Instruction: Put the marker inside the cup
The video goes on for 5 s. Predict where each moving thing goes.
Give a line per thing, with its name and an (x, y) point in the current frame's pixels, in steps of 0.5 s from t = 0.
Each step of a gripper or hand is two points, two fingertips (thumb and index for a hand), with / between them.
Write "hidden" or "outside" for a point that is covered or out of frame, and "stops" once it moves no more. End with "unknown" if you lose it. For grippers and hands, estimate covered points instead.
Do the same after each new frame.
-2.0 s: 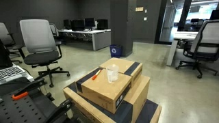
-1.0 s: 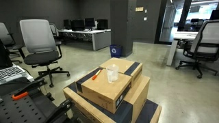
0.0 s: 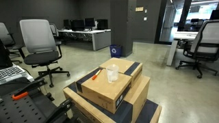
human hand: outside outside outside outside outside (218, 29)/(205, 73) (218, 24)/(194, 75) outside outside outside outside

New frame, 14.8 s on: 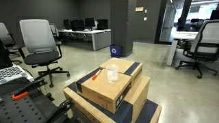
gripper: outside outside outside outside outside outside outside outside outside/(83, 4) (106, 0)/(85, 9) outside/(86, 9)

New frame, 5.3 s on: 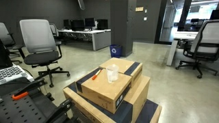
gripper: outside/(86, 9) outside/(86, 9) (108, 7)/(87, 15) (110, 14)/(92, 21) (111, 19)/(93, 25) (110, 21)/(92, 27) (110, 21)/(92, 27) (108, 29)/(91, 34) (107, 34)/(91, 38) (108, 38)/(93, 42) (108, 38)/(93, 41)

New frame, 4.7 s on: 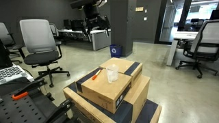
gripper: (108, 38)/(93, 41) (108, 38)/(92, 42) (100, 46)/(84, 50) (100, 46)/(85, 49) (99, 50)/(83, 53) (99, 51)/(83, 53) (99, 51)/(83, 54) (100, 54)/(85, 56) (100, 54)/(85, 56) (100, 54)/(85, 56) (98, 58)/(82, 59)

